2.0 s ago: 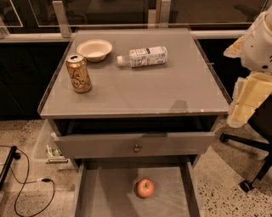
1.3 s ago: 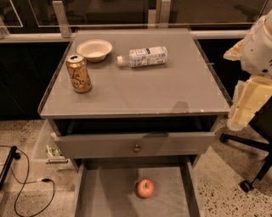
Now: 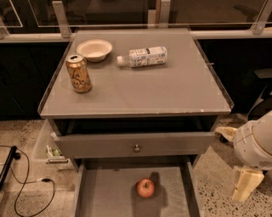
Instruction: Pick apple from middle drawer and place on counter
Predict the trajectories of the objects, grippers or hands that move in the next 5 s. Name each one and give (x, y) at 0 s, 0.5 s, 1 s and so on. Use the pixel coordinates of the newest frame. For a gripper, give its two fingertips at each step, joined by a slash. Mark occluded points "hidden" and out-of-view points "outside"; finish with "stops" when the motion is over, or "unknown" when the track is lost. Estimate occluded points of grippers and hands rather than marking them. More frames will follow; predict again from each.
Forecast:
robot gripper: (215, 130)/(236, 200) (204, 142)/(222, 208) (191, 160)/(206, 215) (188, 164)/(200, 215) (185, 169)/(194, 215) (180, 169)/(182, 215) (176, 173)/(177, 215) (172, 173)/(173, 215) (160, 174)/(162, 215) (151, 173)/(154, 215) (147, 172)/(150, 215)

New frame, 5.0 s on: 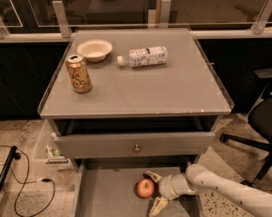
red apple: (145, 188) (145, 188) (144, 192) (145, 192) (146, 191) (154, 197) (160, 200) (156, 195) (154, 186) (154, 185) (152, 185)
robot gripper: (147, 172)/(150, 215) (145, 175)/(148, 213) (144, 181)/(144, 205) (144, 181)/(144, 205) (146, 181)/(145, 204) (155, 186)/(153, 211) (161, 188)/(159, 214) (156, 181)/(156, 209) (153, 171)/(155, 202) (152, 169)/(155, 201) (151, 169)/(153, 201)

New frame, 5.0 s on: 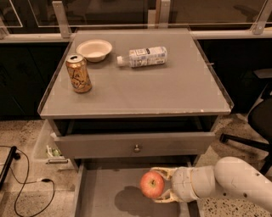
red apple: (152, 185) (150, 166) (147, 148) (147, 127) (151, 116) (156, 103) (166, 76) (160, 69) (158, 72) (165, 74) (168, 78)
robot gripper: (151, 169)/(153, 201) (148, 147)/(151, 185) (146, 125)/(149, 169) (146, 103)/(149, 151) (150, 91)/(152, 140) (156, 80)/(156, 127) (168, 57)/(163, 99) (164, 53)/(158, 89) (164, 59)/(156, 89) (171, 62)/(163, 90) (174, 67)/(166, 94)

